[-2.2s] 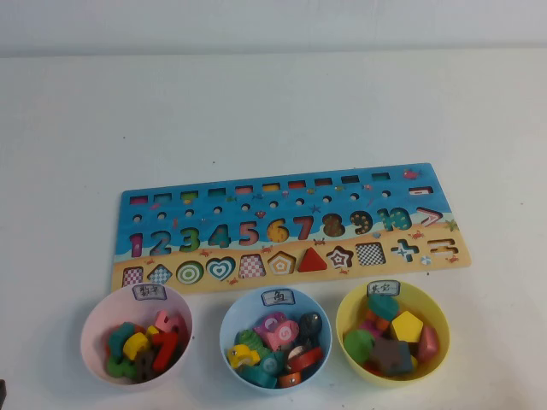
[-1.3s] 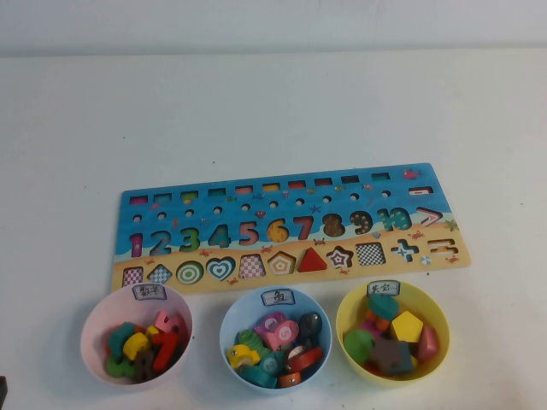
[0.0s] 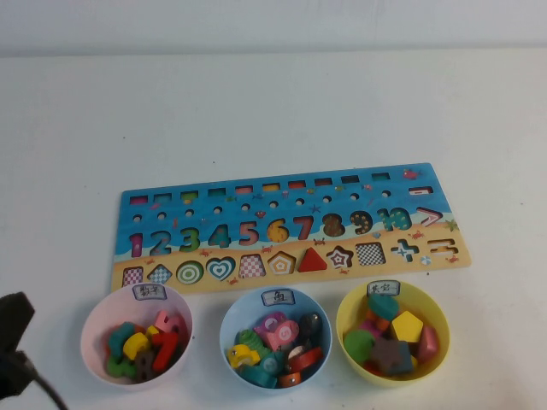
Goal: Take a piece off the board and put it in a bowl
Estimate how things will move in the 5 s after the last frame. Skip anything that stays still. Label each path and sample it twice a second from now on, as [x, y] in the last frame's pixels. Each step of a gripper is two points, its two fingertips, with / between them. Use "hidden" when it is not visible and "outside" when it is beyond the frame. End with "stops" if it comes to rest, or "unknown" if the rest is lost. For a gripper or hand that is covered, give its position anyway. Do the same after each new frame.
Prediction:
robot's left gripper: [19, 306]/[19, 306] [106, 268]/[106, 269] [116, 272]/[116, 272] [214, 219]/[214, 219] [294, 231]/[294, 231] [314, 239]/[314, 262] [313, 242]/[314, 271] [313, 247]/[316, 275] [312, 246]/[317, 274] [311, 250]/[315, 270] [313, 236]/[316, 254]

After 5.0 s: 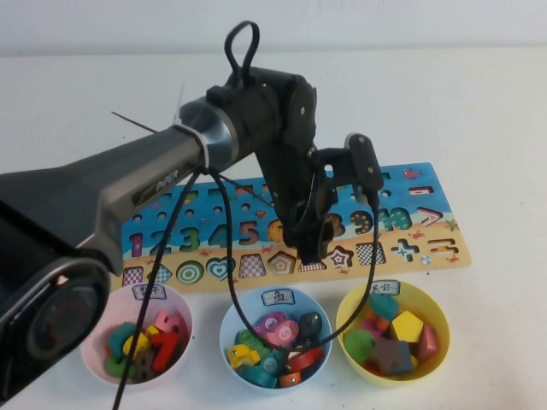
red triangle piece: hidden hidden [372, 330] [354, 343] [354, 350] stops
robot's left gripper: [313, 236]/[316, 254] [374, 257]/[381, 278] [373, 309]/[383, 330] [373, 304]/[390, 340] [350, 246]/[351, 248] [226, 239]/[226, 239] [149, 290]/[150, 290] outside outside outside outside

